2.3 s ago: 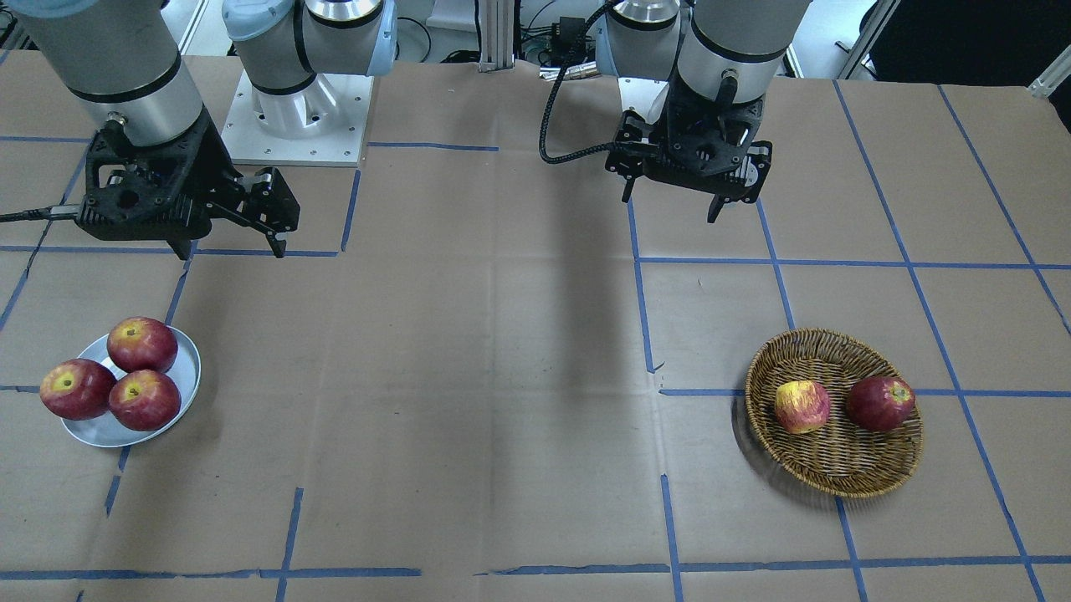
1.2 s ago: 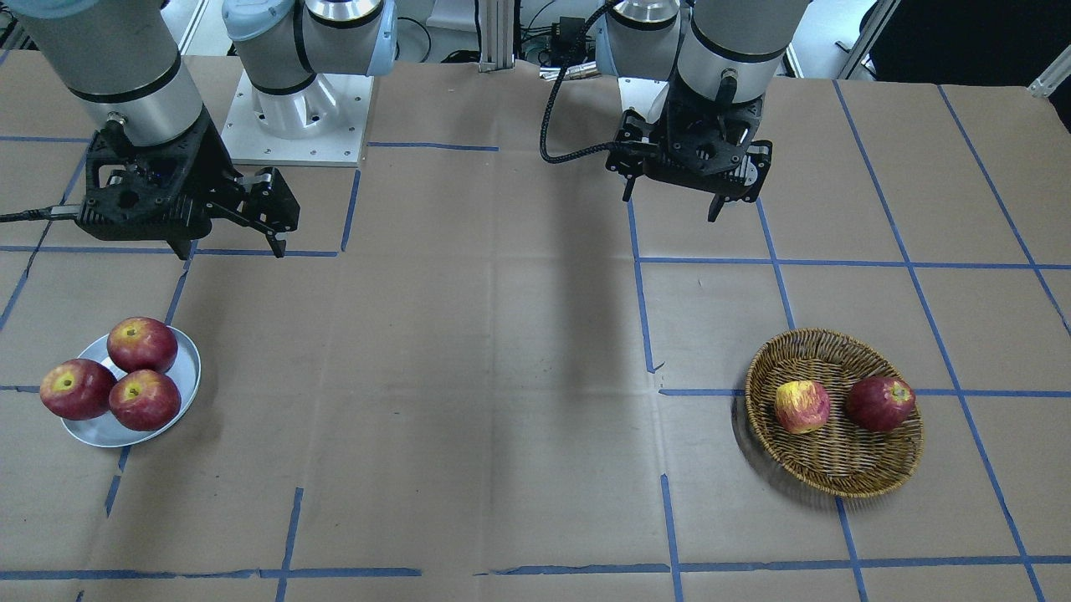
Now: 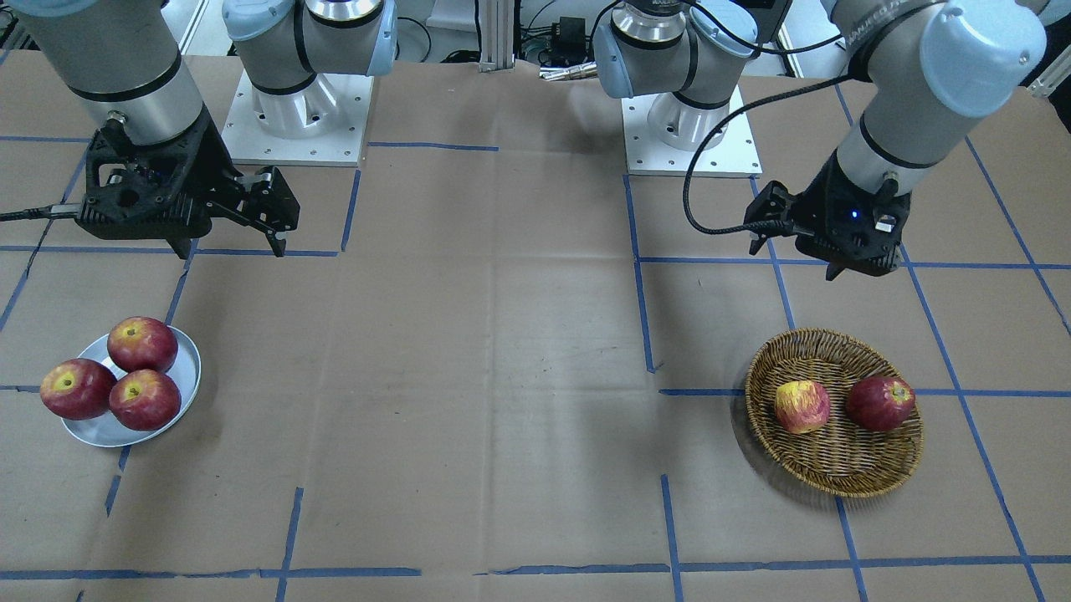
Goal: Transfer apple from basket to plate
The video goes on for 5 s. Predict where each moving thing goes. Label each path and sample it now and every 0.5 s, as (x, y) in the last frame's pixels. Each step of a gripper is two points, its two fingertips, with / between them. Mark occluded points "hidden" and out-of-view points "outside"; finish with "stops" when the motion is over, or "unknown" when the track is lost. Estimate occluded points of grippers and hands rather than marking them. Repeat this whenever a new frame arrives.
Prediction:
yellow-red apple: (802, 406) (802, 406) (802, 406) (787, 406) (773, 405) (751, 404) (657, 398) (564, 391) (490, 386) stops
robot's left gripper: (822, 275)/(753, 251) (842, 359)/(780, 342) (841, 389)/(782, 375) (832, 399)/(776, 388) (819, 407)/(779, 401) (759, 395)/(721, 391) (604, 362)/(566, 359) (523, 374)/(486, 370) (511, 381)/(476, 377) (528, 375)/(466, 367) (622, 313)/(551, 301)

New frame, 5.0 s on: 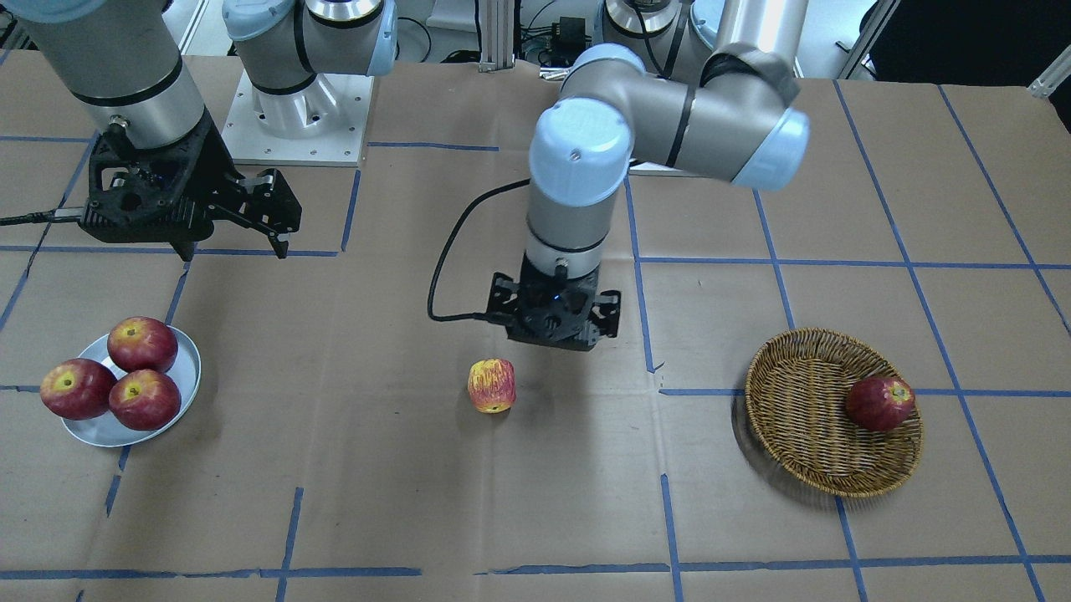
yellow-red apple: (490, 386) (490, 386) (490, 386) (490, 386) (490, 386) (489, 387) (488, 389) (441, 384) (317, 367) (195, 351) (131, 352)
robot's left gripper: (632, 302)/(560, 290) (716, 214)/(640, 202) (720, 212)/(646, 200) stops
robot's right gripper: (280, 252)/(194, 255) (312, 280)/(226, 283) (423, 319)/(345, 321) (500, 363)/(432, 362) (519, 386)/(457, 386) (517, 384)/(457, 384) (512, 382)/(459, 381) (502, 389)/(461, 388) (416, 373)/(371, 370) (219, 343)/(169, 342) (112, 330)/(63, 333)

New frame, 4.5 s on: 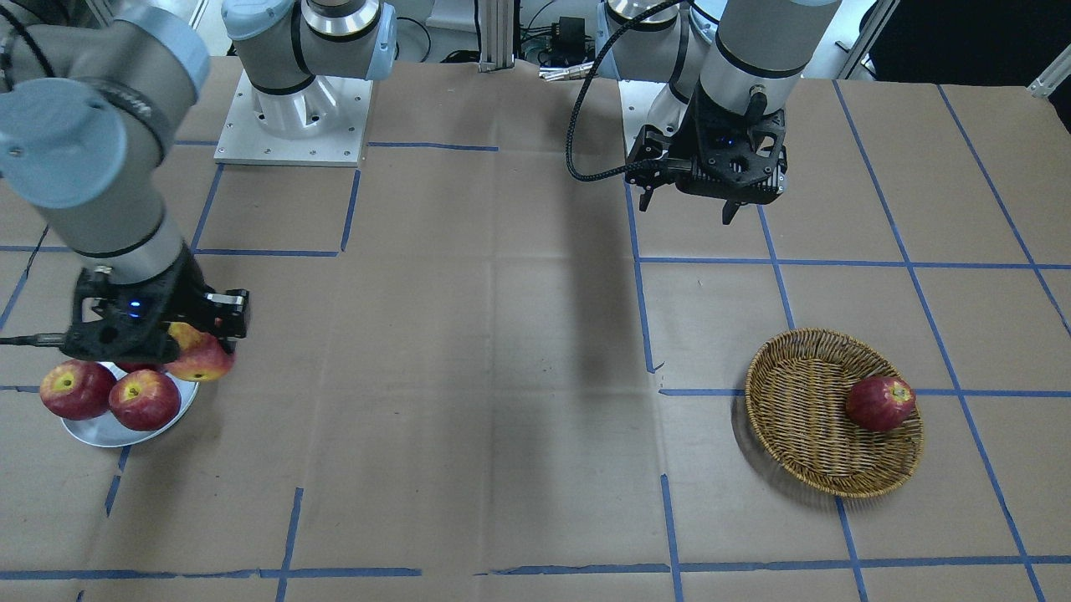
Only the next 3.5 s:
yellow-red apple: (199, 351) (134, 352) (90, 353) (100, 355) stops
robot's right gripper: (229, 345)/(178, 343) (116, 330)/(65, 332) (117, 347)/(71, 350) (127, 343)/(54, 348) (92, 330)/(9, 337) (175, 287)/(86, 290) (280, 248)/(194, 245) (286, 230)/(201, 228)

